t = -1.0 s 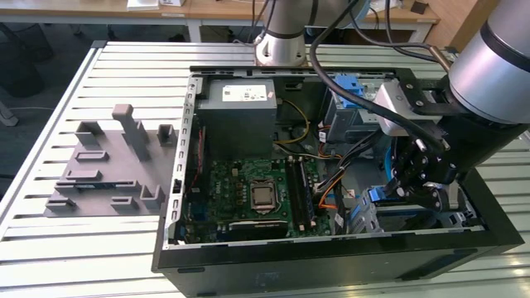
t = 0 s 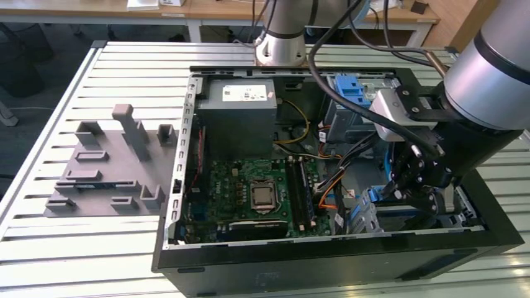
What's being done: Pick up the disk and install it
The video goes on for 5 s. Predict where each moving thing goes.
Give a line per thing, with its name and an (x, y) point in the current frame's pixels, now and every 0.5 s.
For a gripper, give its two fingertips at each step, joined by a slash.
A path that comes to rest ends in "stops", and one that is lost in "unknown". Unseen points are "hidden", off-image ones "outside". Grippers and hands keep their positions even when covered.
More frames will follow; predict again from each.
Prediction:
gripper: (390, 196)/(390, 197) (391, 196)/(391, 196) (394, 192)/(394, 192) (395, 190)/(396, 190) (397, 188)/(397, 189) (398, 187)/(398, 188) (400, 187)/(400, 187) (405, 187)/(405, 187) (409, 186)/(409, 186) (411, 183)/(411, 183) (412, 180)/(413, 180)

